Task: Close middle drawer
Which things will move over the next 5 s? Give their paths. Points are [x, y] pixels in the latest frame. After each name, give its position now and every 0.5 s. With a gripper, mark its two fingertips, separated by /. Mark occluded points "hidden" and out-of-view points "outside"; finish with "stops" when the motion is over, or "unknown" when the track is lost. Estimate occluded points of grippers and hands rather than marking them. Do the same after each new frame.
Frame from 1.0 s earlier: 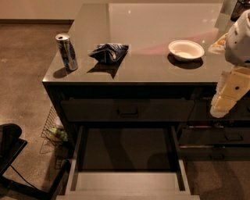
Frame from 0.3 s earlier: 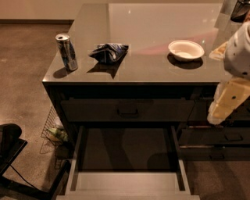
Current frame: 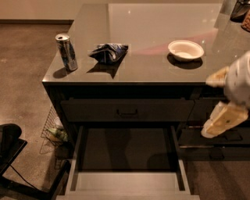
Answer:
dark gray drawer with metal handle: [128, 162] [128, 162] [128, 162] [128, 162] [128, 162] [128, 162] [128, 162] [128, 156] [128, 150] [128, 140] [127, 125]
robot gripper: [207, 82]/[204, 134] [201, 130]/[198, 151] [196, 169]/[196, 174] [195, 167]/[195, 172] outside outside outside outside [171, 198]/[171, 198] [165, 180]/[165, 183] [162, 173]/[162, 175]

